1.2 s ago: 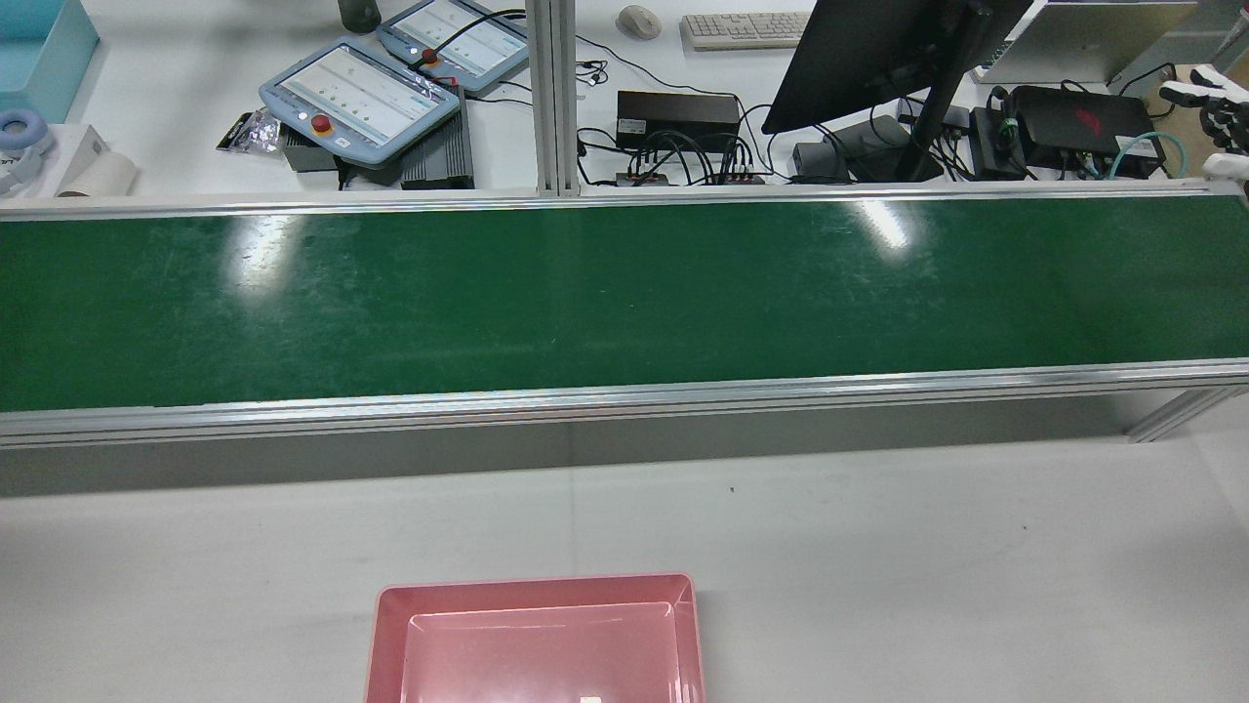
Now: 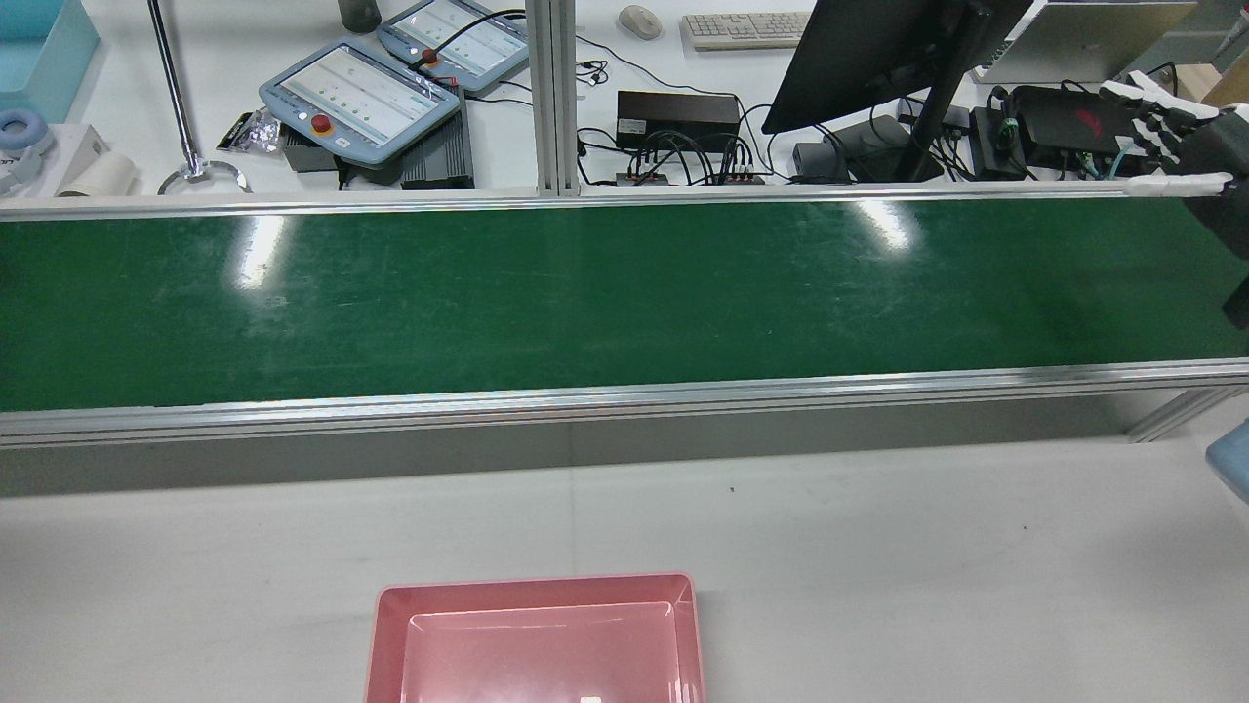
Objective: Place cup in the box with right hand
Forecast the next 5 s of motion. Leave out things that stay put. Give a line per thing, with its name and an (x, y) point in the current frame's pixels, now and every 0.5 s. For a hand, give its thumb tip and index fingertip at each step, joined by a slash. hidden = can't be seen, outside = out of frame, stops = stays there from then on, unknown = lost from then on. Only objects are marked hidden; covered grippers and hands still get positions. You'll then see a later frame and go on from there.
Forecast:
light blue plastic cup: hidden hidden hidden (216, 249) (343, 245) (462, 241) (568, 237) (688, 235) (805, 231) (900, 229) (961, 203)
five-fingered robot hand: (1128, 186)/(1099, 100) (1101, 192)/(1065, 107) (1074, 198)/(1031, 115) (1058, 200)/(1012, 120) (1053, 199)/(1004, 124) (1032, 209)/(978, 128) (1019, 222)/(960, 138) (1010, 229)/(960, 149) (1010, 245)/(954, 159) (990, 243)/(946, 165) (981, 224)/(949, 156)

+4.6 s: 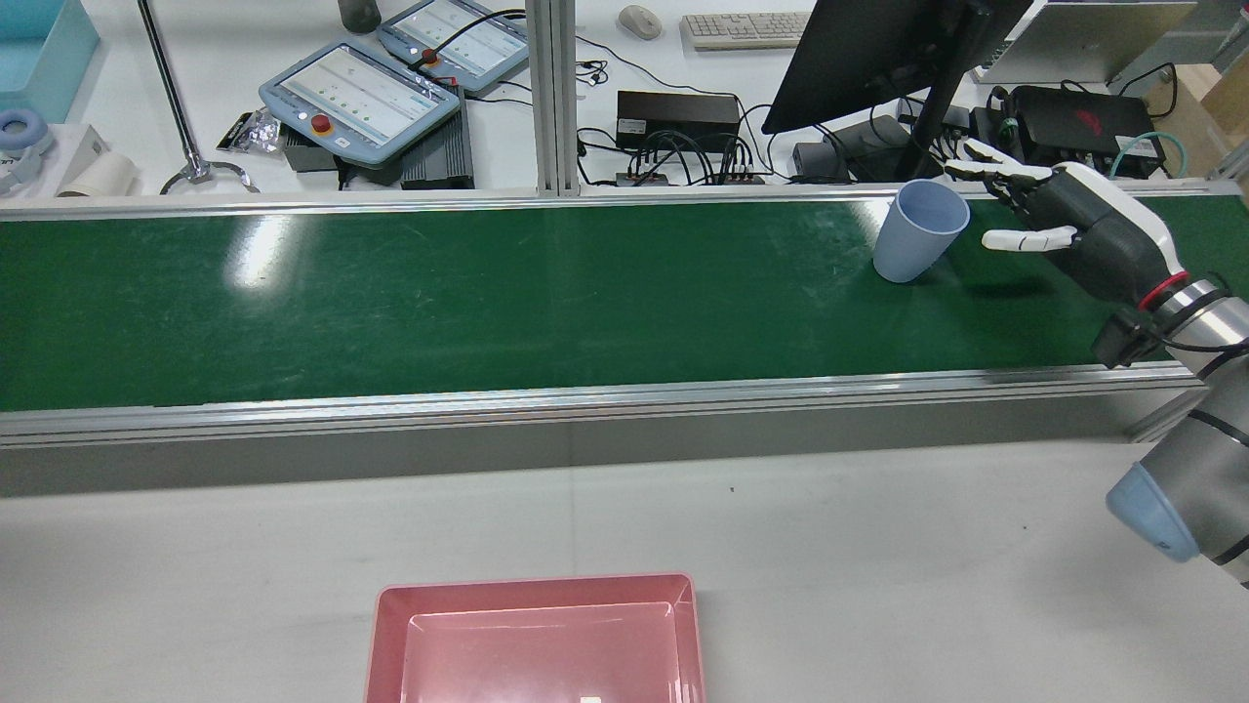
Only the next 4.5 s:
light blue plastic cup: (919, 228) (974, 196) (1005, 180) (904, 262) (802, 343) (701, 483) (599, 660) (597, 650) (595, 641) (593, 631)
five-fingered robot hand: (984, 240)/(944, 166) (980, 219)/(951, 153) (962, 216)/(939, 156) (862, 310)/(825, 243) (761, 405)/(711, 330) (701, 541)/(600, 420) (667, 701)/(490, 514) (787, 531)/(654, 373) (907, 359)/(818, 232) (1027, 187)/(982, 92)

